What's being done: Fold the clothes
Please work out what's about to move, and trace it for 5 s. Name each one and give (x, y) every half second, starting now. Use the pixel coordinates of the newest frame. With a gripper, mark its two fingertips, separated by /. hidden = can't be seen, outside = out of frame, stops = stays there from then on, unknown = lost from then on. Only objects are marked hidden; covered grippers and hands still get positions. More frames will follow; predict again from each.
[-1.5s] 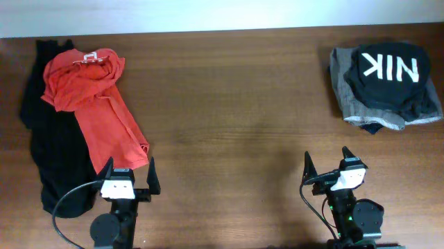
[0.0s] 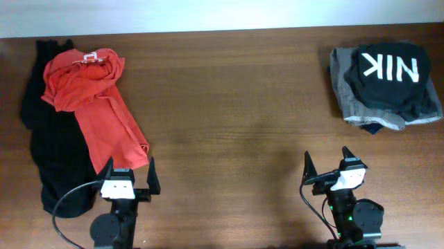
robot's left gripper: (113, 158)/(151, 158) (113, 158)/(151, 158) (112, 158)/(150, 158) (111, 159)/(149, 158) (108, 153)/(148, 154) (105, 133)/(146, 134) (110, 89)/(148, 91) (111, 92)/(144, 93) (68, 66)/(103, 60) (55, 70)/(87, 62) (61, 73)/(90, 69)
robot's right gripper: (308, 153)/(343, 148) (308, 153)/(343, 148) (308, 153)/(343, 148) (308, 152)/(344, 148) (310, 148)/(348, 142) (312, 131)/(351, 123) (301, 95)/(336, 89) (277, 85)/(300, 78) (256, 90)/(278, 80) (258, 95)/(280, 86) (258, 99)/(280, 90)

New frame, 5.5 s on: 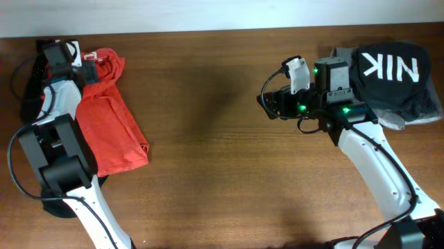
red T-shirt with white print: (99, 107) (99, 107) (99, 107) (99, 106) (106, 93) (140, 58) (174, 48) (177, 58) (176, 57) (170, 60) (164, 64)
robot's left gripper: (66, 71)/(88, 68) (68, 64)/(80, 63) (71, 67)/(79, 66) (74, 67)/(74, 67) outside outside outside outside outside outside outside
robot's right gripper: (258, 99)/(281, 90) (259, 97)/(281, 89) (259, 97)/(281, 89) (259, 97)/(281, 89) (254, 99)/(276, 90) (244, 105)/(264, 94) (226, 102)/(243, 85) (194, 113)/(213, 91) (188, 100)/(206, 81) (192, 95)/(211, 79) (194, 96)/(213, 80)

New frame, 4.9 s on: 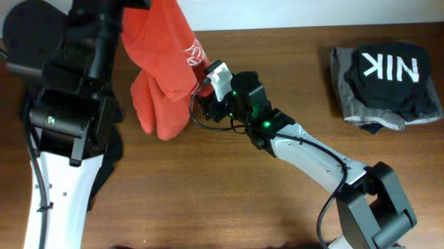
red T-shirt with white print: (164, 64) (165, 67) (164, 67) (162, 66) (164, 66) (178, 66) (188, 67) (172, 88) (161, 114) (195, 100) (205, 90)
robot's left gripper: outside outside outside outside outside outside outside outside (7, 5)/(7, 5) outside outside
robot's right gripper: (194, 96)/(213, 80) (201, 94)/(221, 79) (201, 90)/(220, 74) (187, 107)/(204, 89) (190, 89)/(193, 87) (239, 74)/(239, 73) (284, 49)/(284, 48) (313, 59)/(314, 59) (303, 47)/(303, 46) (305, 27)/(305, 27) (308, 45)/(308, 45)

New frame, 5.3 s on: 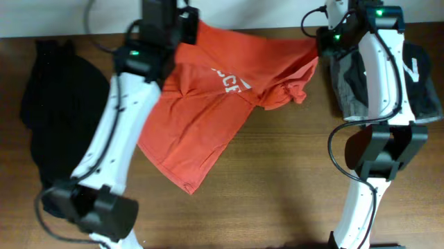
red T-shirt with white print: (208, 99) (212, 109) stops
robot's left gripper: (186, 10)/(186, 10) (225, 39)/(244, 47) (178, 35)/(211, 43) (145, 38)/(176, 41) (139, 48)/(168, 50) (144, 57)/(170, 59) (156, 57)/(161, 58) (158, 64)/(158, 64) (151, 48)/(151, 48) (149, 42)/(149, 42) (149, 42)/(149, 42)
robot's right gripper: (319, 47)/(319, 47) (326, 51)/(333, 51) (314, 52)/(334, 51) (252, 60)/(271, 51) (246, 68)/(264, 59) (243, 70)/(261, 60) (243, 70)/(261, 61) (218, 66)/(235, 55) (205, 79)/(224, 66) (207, 81)/(222, 70) (208, 77)/(219, 69)

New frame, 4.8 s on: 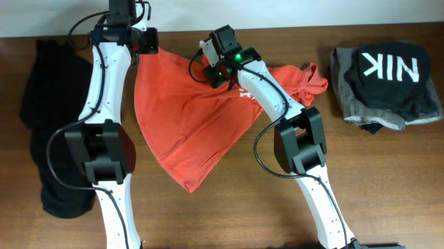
red T-shirt with white print: (209, 108) (209, 108) (209, 108) (208, 85) (217, 57) (238, 49) (216, 75) (216, 69) (226, 46) (232, 45) (232, 75)
robot's left gripper: (149, 42)/(149, 42) (149, 42)/(149, 42) (148, 41)/(148, 41) (115, 24)/(115, 24) outside outside outside outside outside (96, 40)/(96, 40) (101, 81)/(101, 81)
robot's right gripper: (207, 77)/(219, 69) (214, 76)/(219, 73) (226, 62)/(226, 62) outside outside outside outside outside outside (342, 18)/(342, 18) (341, 37)/(341, 37)

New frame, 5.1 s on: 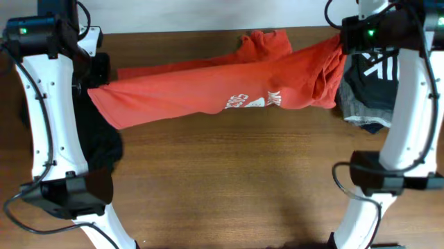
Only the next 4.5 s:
red T-shirt with white print: (232, 81) (237, 98) (234, 115) (231, 121) stops
robot's left gripper: (101, 83)/(101, 83) (101, 108)/(101, 108) (117, 132)/(117, 132) (126, 135)/(126, 135) (126, 124)/(126, 124) (130, 128)/(130, 128) (121, 130)/(140, 127) (109, 92)/(136, 87) (118, 77)/(143, 74) (118, 73)/(142, 70)
robot's right gripper: (342, 39)/(343, 39) (357, 105)/(357, 105) (347, 138)/(347, 138) (328, 135)/(328, 135) (318, 124)/(318, 124) (317, 111)/(317, 111) (306, 111)/(323, 112) (316, 75)/(339, 73) (301, 68)/(325, 61) (299, 70)/(323, 62)

